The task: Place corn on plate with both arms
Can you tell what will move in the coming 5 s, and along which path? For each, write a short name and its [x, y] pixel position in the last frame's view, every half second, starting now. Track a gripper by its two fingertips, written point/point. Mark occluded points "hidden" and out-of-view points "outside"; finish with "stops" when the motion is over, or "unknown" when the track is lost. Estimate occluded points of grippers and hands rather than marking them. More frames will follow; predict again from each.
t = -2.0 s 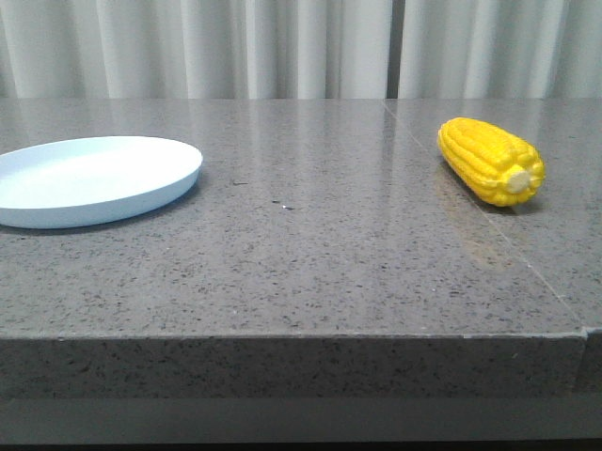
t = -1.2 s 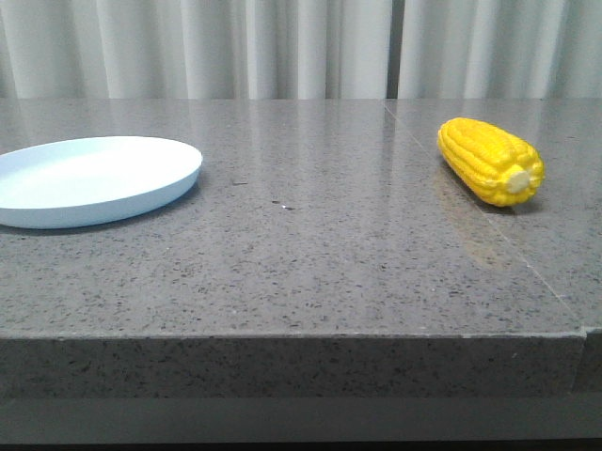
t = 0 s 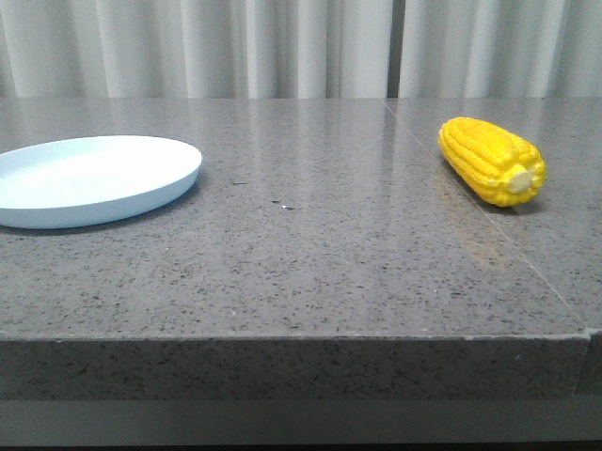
light blue plate: [85, 181] [85, 181] [85, 181] [85, 181] [85, 181] [85, 181] [79, 185] [92, 173] [213, 102] [270, 175] [274, 183]
robot's left gripper: outside outside outside outside outside outside outside/[0, 168] outside [132, 35]/[133, 35] [183, 131]/[187, 131] [83, 2]/[119, 8]

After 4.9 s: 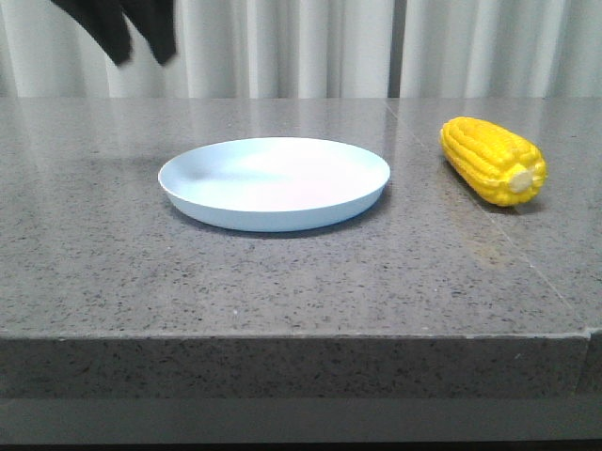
yellow corn cob: [492, 161] [492, 161] [492, 161] [492, 161] [492, 161] [492, 161] [489, 153] [451, 112] [325, 143] [293, 155] [293, 160]
robot's left gripper: [132, 43]/[167, 44] outside outside outside outside stops
robot's right gripper: outside outside outside outside outside [474, 115]/[550, 131] [442, 179]/[499, 194] [415, 122]/[457, 134] [270, 150]/[316, 154] [264, 181]/[318, 182] [258, 96]/[325, 102]

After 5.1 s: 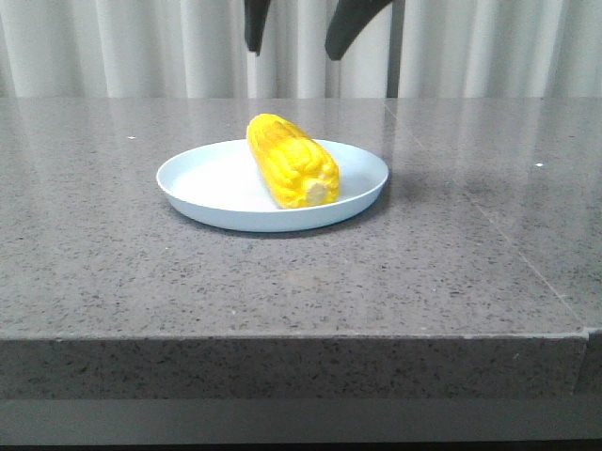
robot's right gripper: [267, 72]/[330, 78] [318, 71]/[318, 71] [506, 29]/[506, 29] outside outside outside outside stops

